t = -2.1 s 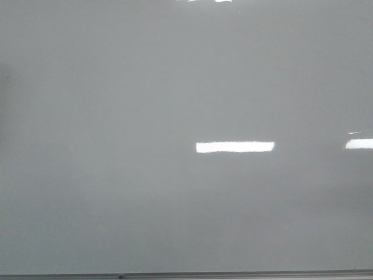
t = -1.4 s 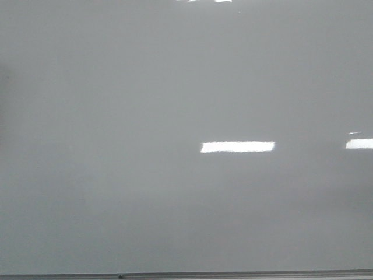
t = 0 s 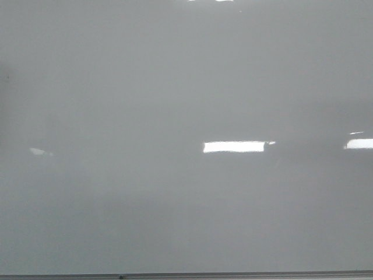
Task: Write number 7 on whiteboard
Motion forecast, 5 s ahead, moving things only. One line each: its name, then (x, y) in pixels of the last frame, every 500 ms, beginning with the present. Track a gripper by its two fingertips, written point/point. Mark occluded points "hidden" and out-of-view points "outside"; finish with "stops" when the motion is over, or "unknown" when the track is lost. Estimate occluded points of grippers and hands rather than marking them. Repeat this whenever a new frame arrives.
black whiteboard marker: hidden hidden hidden hidden hidden hidden hidden hidden hidden (85, 22) (91, 18)
left gripper: outside outside outside outside outside (8, 125)/(6, 113) outside outside (21, 20)/(29, 11) (85, 77)/(93, 58) (92, 68)/(100, 49)

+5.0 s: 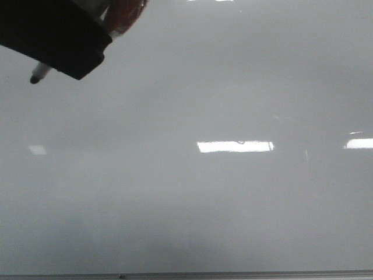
black whiteboard marker: (91, 17) (87, 19) (106, 8) (136, 40) (177, 61) (214, 60) (197, 87) (139, 98) (60, 10) (47, 12) (42, 9)
right gripper: outside outside outside (149, 50)/(158, 57) (184, 47)/(193, 55) (222, 45)/(231, 53) (203, 72)/(214, 81) (170, 117)/(180, 125) outside outside outside

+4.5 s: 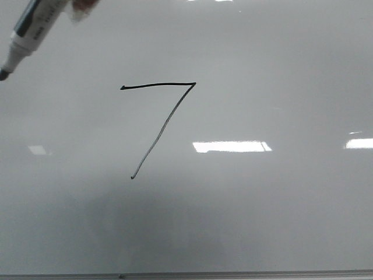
black whiteboard marker: (47, 13) (42, 9) (38, 5) (35, 3) hidden hidden hidden hidden hidden hidden hidden

